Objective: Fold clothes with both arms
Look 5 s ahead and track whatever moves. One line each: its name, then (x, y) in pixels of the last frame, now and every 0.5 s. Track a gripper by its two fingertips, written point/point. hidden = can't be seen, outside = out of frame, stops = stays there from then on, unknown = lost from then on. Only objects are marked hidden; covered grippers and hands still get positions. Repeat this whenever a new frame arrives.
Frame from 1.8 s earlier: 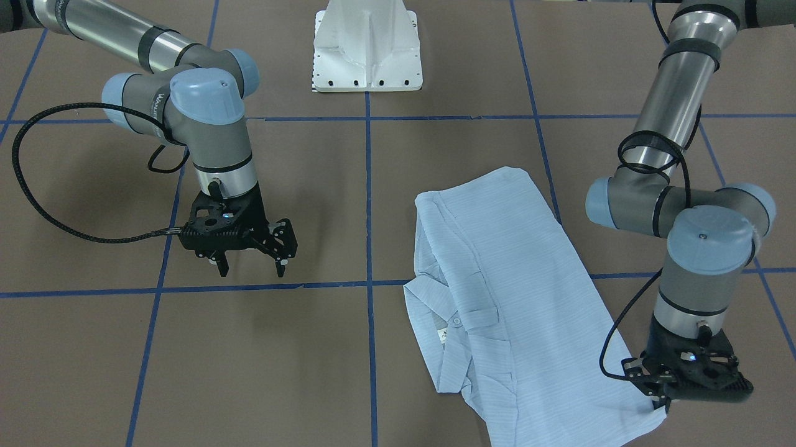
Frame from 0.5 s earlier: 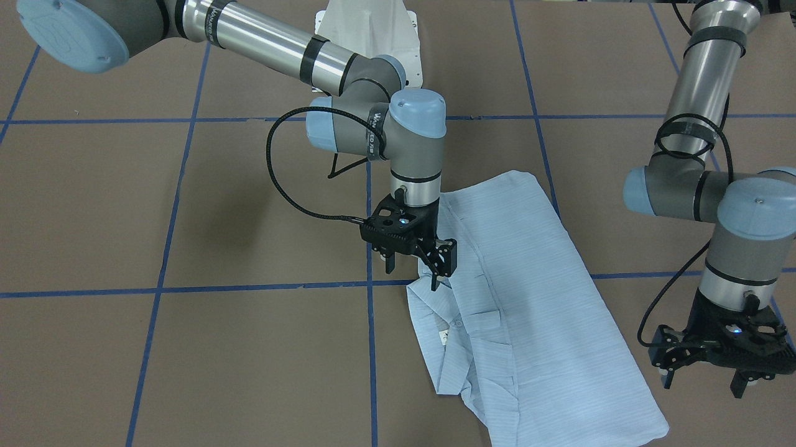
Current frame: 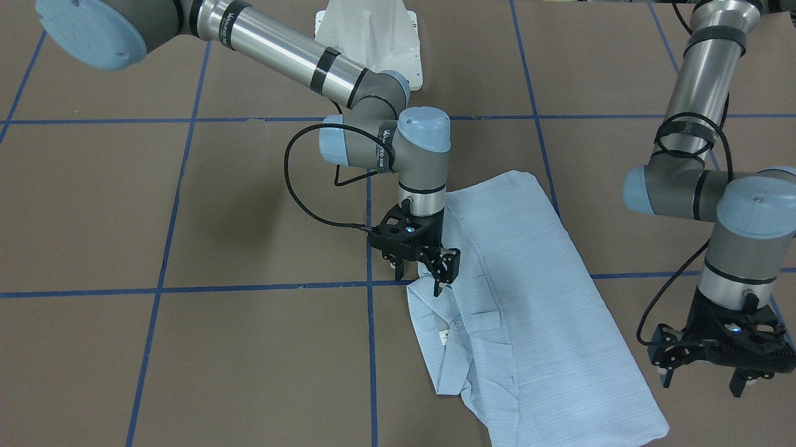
light blue shirt: (522, 322) (522, 322) (522, 322) (510, 318) (461, 305) (413, 292) (388, 285) stops
robot's left gripper: (732, 393)/(667, 384) (732, 392)/(668, 383) (733, 391)/(668, 382) (732, 391)/(668, 382) (724, 384)/(661, 374) (722, 379)/(660, 368) (721, 378)/(658, 367) (719, 378)/(657, 367) stops
robot's right gripper: (437, 295)/(401, 280) (431, 295)/(400, 281) (427, 293)/(408, 285) (423, 288)/(422, 287) (401, 269)/(400, 269) (321, 238)/(320, 238) (284, 217)/(282, 217) (294, 219)/(258, 214) (348, 244)/(301, 236) (373, 264)/(328, 255) (370, 254)/(327, 247)

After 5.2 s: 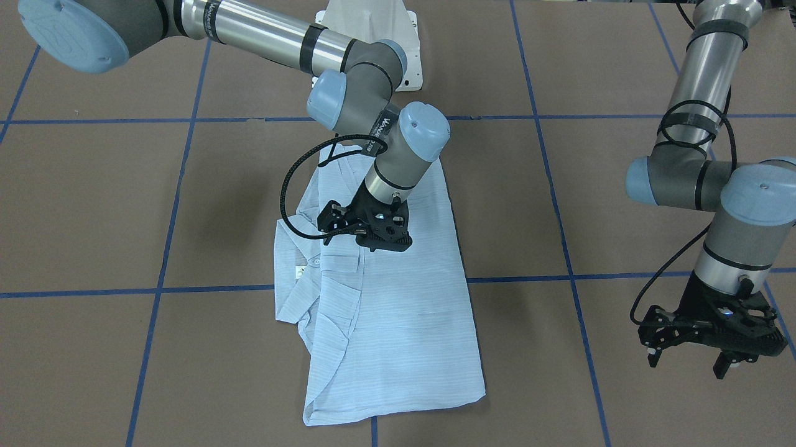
robot's left gripper: (715, 375)/(654, 364) (714, 374)/(653, 363) (714, 374)/(653, 363) (712, 372)/(651, 361) (712, 372)/(651, 360) (711, 371)/(650, 360) (712, 368)/(652, 357) (712, 368)/(652, 356) (679, 334)/(625, 320) (578, 237)/(536, 222) (510, 192)/(471, 180)
robot's right gripper: (369, 249)/(327, 243) (369, 247)/(327, 242) (369, 252)/(327, 248) (365, 256)/(324, 253) (354, 256)/(313, 252) (340, 255)/(298, 251) (296, 258)/(252, 254) (221, 242)/(170, 241) (253, 220)/(200, 222) (266, 194)/(218, 199) (270, 190)/(225, 194)

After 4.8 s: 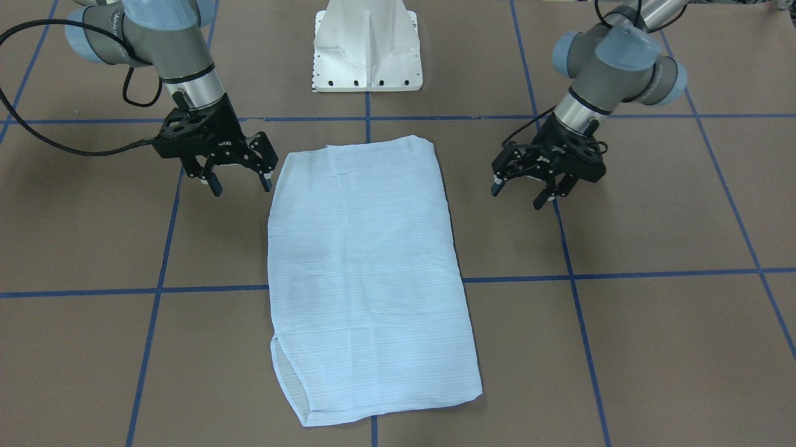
robot's left gripper: (534, 208)/(494, 195) (473, 168)/(435, 159) (442, 150)/(411, 144) (437, 153)/(416, 150) (435, 155)/(418, 152) (423, 152)/(422, 152) stops
robot's right gripper: (268, 191)/(222, 195) (271, 189)/(226, 193) (273, 188)/(228, 192) (275, 187)/(230, 191) (276, 186)/(232, 190) (283, 184)/(240, 186) (312, 169)/(282, 160) (336, 153)/(312, 140) (345, 159)/(321, 144) stops

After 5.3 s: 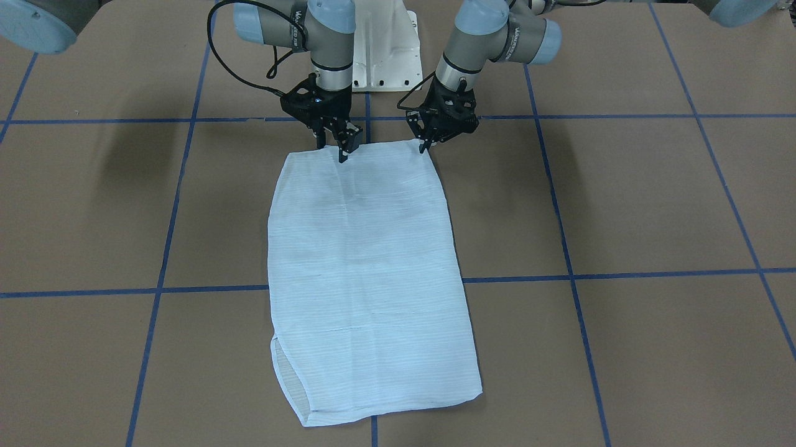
light blue shirt: (369, 283) (369, 283) (370, 254) (371, 222) (373, 197) (378, 211) (381, 230) (383, 247) (383, 248) (383, 250) (384, 255)
robot's left gripper: (422, 153)/(422, 153) (422, 153)/(422, 153) (419, 147)/(419, 147) (416, 103)/(415, 103) (426, 64)/(426, 63) (454, 118)/(453, 118) (473, 184)/(473, 184) (475, 239)/(475, 239) (479, 264)/(478, 264) (487, 268)/(467, 267) (507, 263)/(460, 259)
robot's right gripper: (343, 161)/(323, 148) (335, 157)/(333, 156) (338, 155)/(337, 155) (332, 114)/(332, 114) (332, 75)/(332, 75) (348, 117)/(348, 117) (365, 192)/(365, 192) (369, 252)/(369, 251) (365, 273)/(365, 272) (378, 284)/(364, 280) (381, 277)/(336, 271)

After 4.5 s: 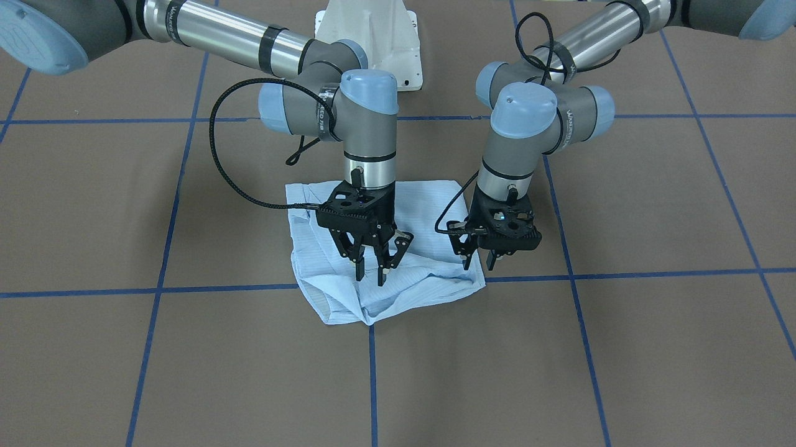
robot's left gripper: (488, 268)/(467, 267) (507, 263)/(460, 259) (500, 268)/(454, 265) (492, 298)/(447, 296) (543, 329)/(492, 323) (584, 320)/(532, 308) (588, 317)/(535, 304) stops
robot's right gripper: (379, 284)/(363, 280) (380, 276)/(333, 270) (367, 271)/(318, 266) (362, 273)/(314, 267) (369, 281)/(323, 277) (377, 296)/(344, 294) (376, 295)/(348, 293) (377, 297)/(353, 295) (384, 305)/(356, 300) (377, 307)/(359, 302) (363, 302)/(363, 302)

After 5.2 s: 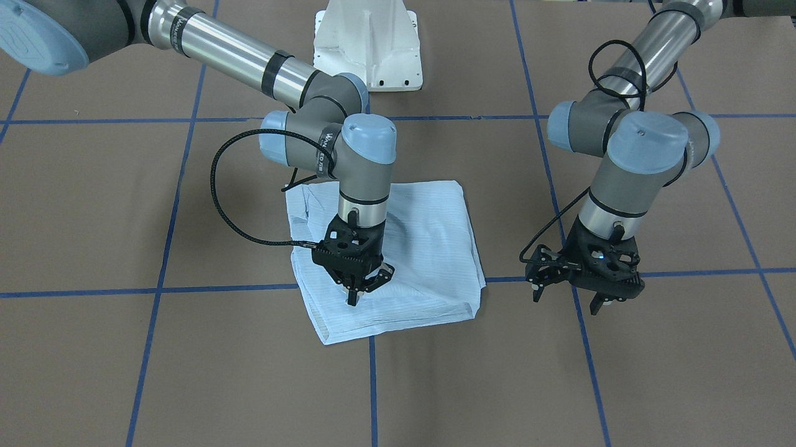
robot's left gripper: (590, 311)/(537, 299) (589, 310)/(537, 298) (590, 303)/(537, 291) (634, 270)/(579, 253) (790, 247)/(720, 226) outside outside outside outside outside outside
robot's right gripper: (354, 303)/(353, 303) (346, 310)/(337, 307) (359, 310)/(317, 302) (268, 295)/(208, 295) (72, 247)/outside outside outside outside stops

